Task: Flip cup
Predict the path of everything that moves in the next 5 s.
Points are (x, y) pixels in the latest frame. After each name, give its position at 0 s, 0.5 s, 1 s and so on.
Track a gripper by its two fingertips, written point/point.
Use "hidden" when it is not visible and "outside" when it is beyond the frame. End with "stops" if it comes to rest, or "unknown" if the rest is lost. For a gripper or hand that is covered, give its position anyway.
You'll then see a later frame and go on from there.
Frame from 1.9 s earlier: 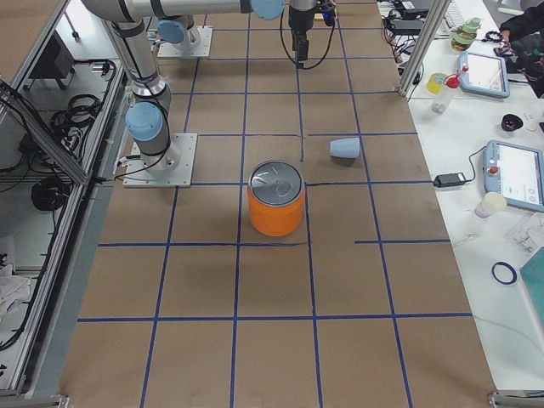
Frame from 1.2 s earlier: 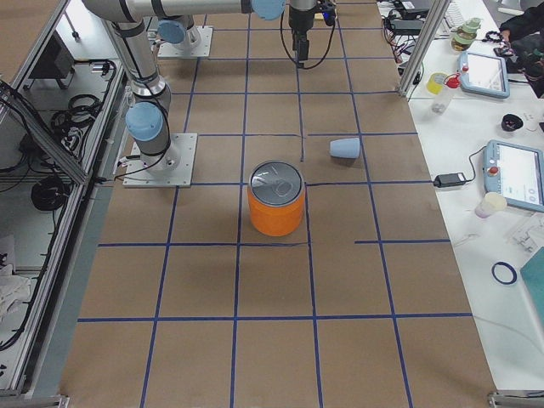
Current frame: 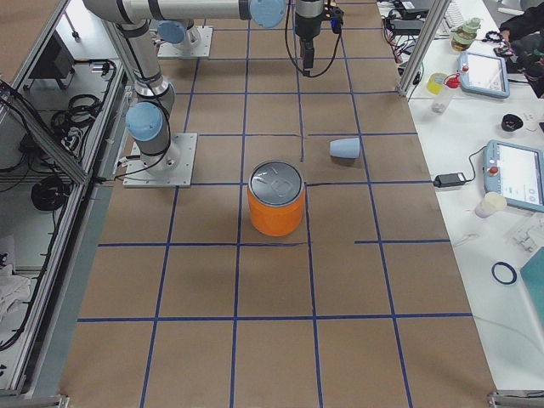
light blue cup: (345, 148) (345, 148) (345, 148) (345, 148) (345, 148) (345, 148) (346, 147) (347, 147) (344, 134) (337, 112) (330, 90)
robot's right gripper: (304, 59)/(306, 76) (304, 59)/(306, 77) (318, 84)/(318, 102) (340, 115)/(341, 132) (343, 135)/(344, 152) (343, 141)/(344, 158) (344, 144)/(344, 161) (343, 147)/(343, 161) (349, 135)/(351, 149) (335, 99)/(346, 109) (323, 89)/(339, 88)

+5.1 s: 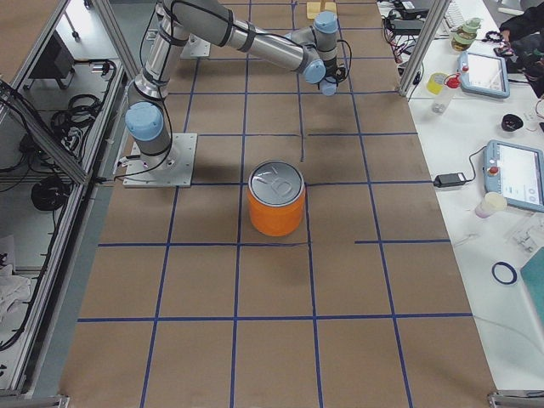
light blue cup: (328, 86) (324, 81) (319, 75) (315, 70) stops
robot's left gripper: outside outside outside outside outside outside outside outside/(306, 1) (313, 29)/(316, 29) (314, 50)/(318, 47) (313, 60)/(317, 55)
robot's right gripper: (320, 89)/(336, 86) (307, 78)/(323, 75) (304, 76)/(319, 74) (306, 79)/(321, 76) (305, 72)/(324, 71) (304, 65)/(322, 71) (307, 75)/(315, 89) (294, 78)/(297, 94) (292, 74)/(294, 90) (303, 68)/(304, 84) (301, 69)/(301, 85)

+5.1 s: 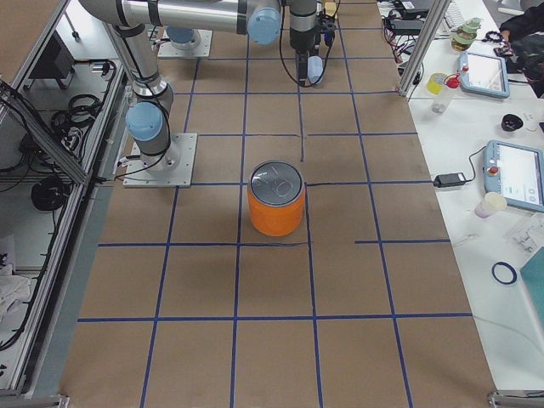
light blue cup: (314, 70) (314, 70) (315, 68) (317, 64) (321, 53) (323, 45) (324, 39) stops
robot's left gripper: (313, 61)/(318, 56) (314, 66)/(318, 60) (318, 66)/(319, 63) (320, 61)/(320, 61) (327, 49)/(327, 48) (326, 38)/(326, 38) (327, 32)/(327, 32) (327, 33)/(327, 34) (326, 18)/(325, 27) outside/(312, 1) outside

